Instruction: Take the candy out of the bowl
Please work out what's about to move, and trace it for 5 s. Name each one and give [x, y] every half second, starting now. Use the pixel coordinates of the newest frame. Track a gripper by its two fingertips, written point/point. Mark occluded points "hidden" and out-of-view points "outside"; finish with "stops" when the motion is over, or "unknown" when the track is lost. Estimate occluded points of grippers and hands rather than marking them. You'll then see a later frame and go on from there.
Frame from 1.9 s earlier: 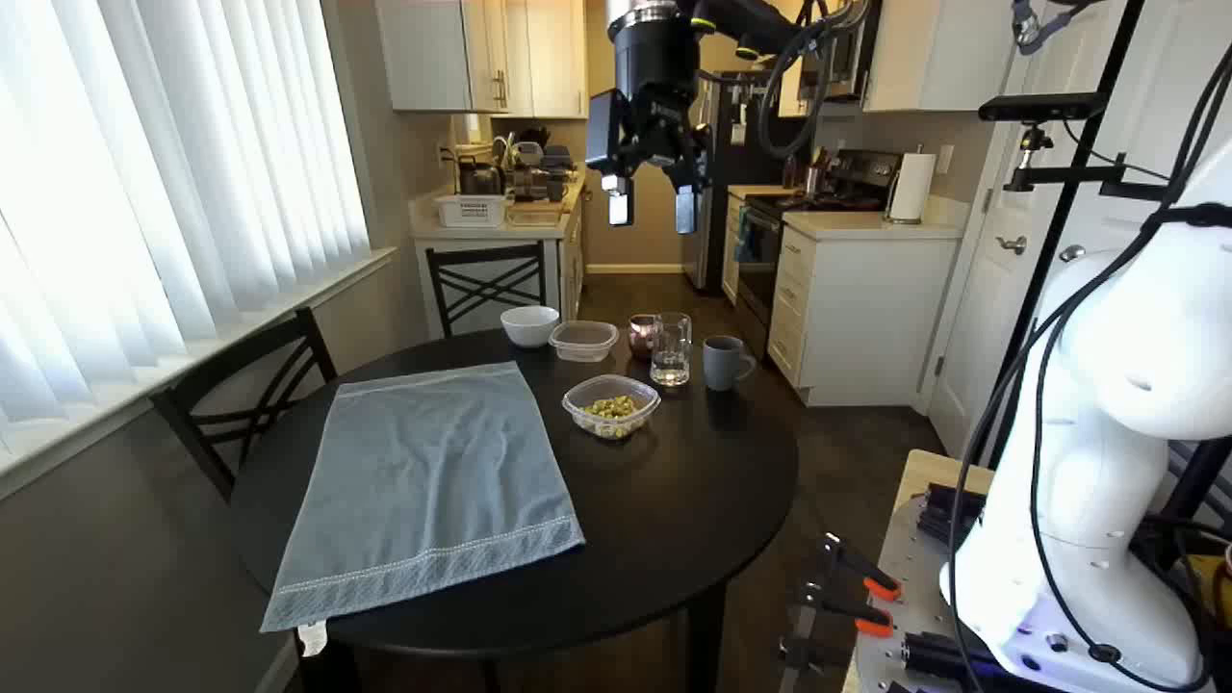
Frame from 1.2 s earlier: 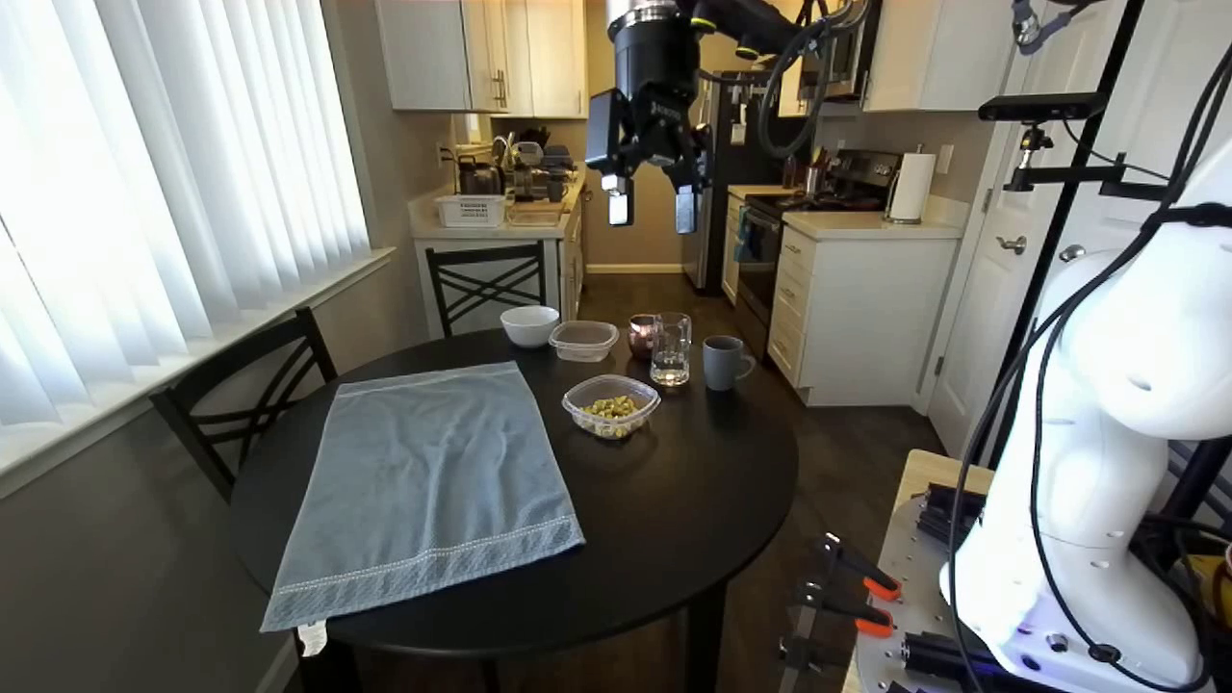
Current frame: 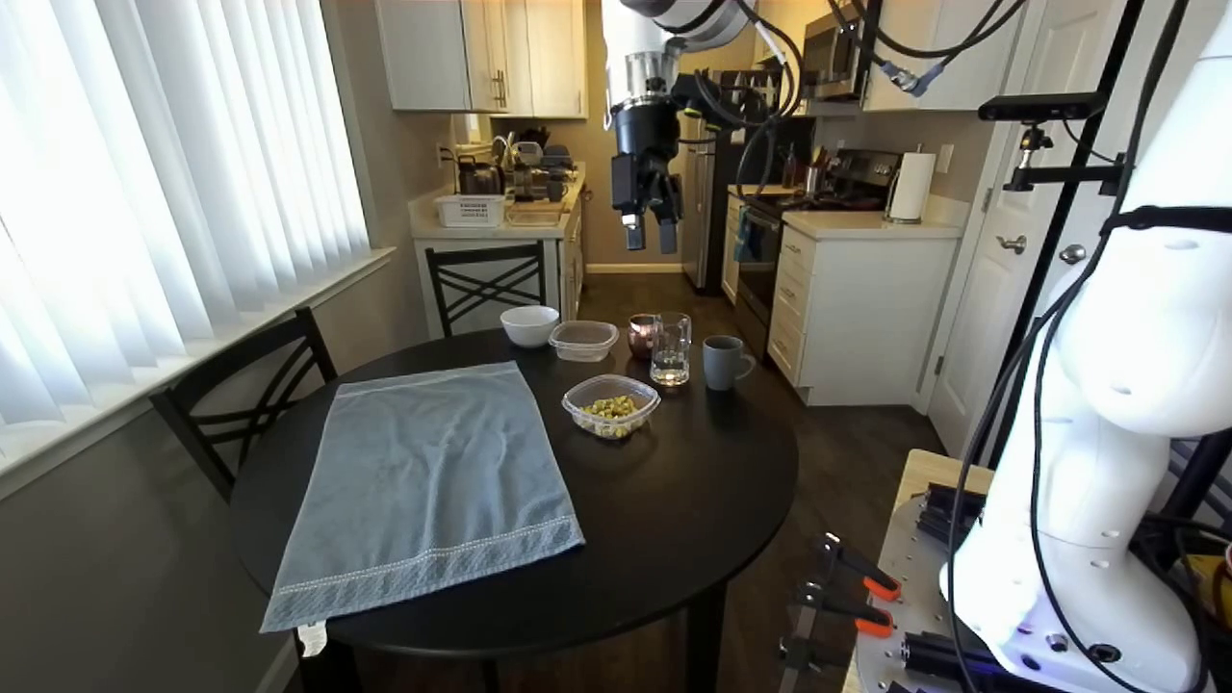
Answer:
gripper: [669, 253]/[639, 251] [640, 288]/[616, 288] [640, 287]/[615, 287] [633, 293]/[605, 294] [638, 324]/[609, 329] [651, 353]/[622, 359] [643, 348]/[613, 354] [619, 355]/[586, 364] [633, 349]/[599, 358] [634, 356]/[602, 368] [659, 345]/[628, 360]

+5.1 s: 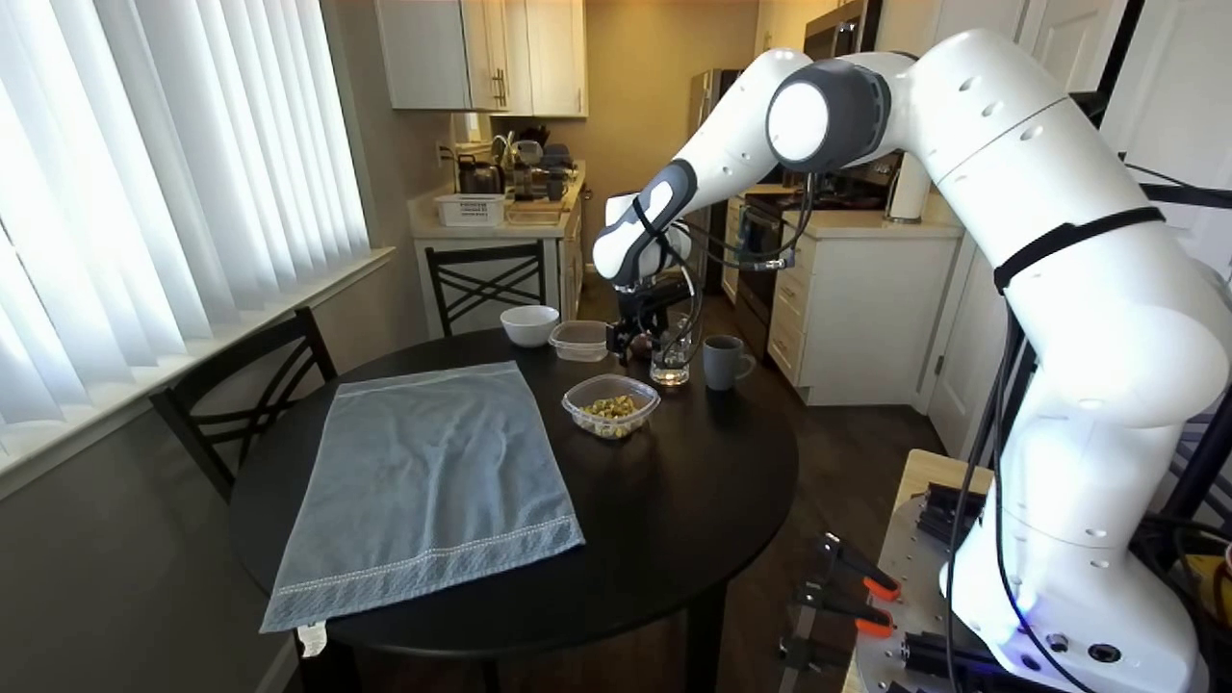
clear plastic candy bowl: [610, 406] [610, 406] [610, 406] [611, 402] [611, 396] [601, 380] [578, 358] [552, 344] [530, 328] [516, 314] [501, 308]
gold wrapped candies: [612, 412] [612, 412] [612, 412] [612, 407] [611, 401] [601, 387] [578, 368] [552, 356] [530, 342] [513, 336] [491, 362]
gripper: [655, 351]/[625, 366] [651, 382]/[621, 398] [651, 391]/[633, 400] [646, 383]/[638, 387] [642, 377]/[638, 379] [633, 354]/[629, 356] [604, 325]/[600, 328] [586, 323]/[582, 326] [557, 294]/[553, 297] [535, 278]/[530, 282] [520, 275]/[516, 280]

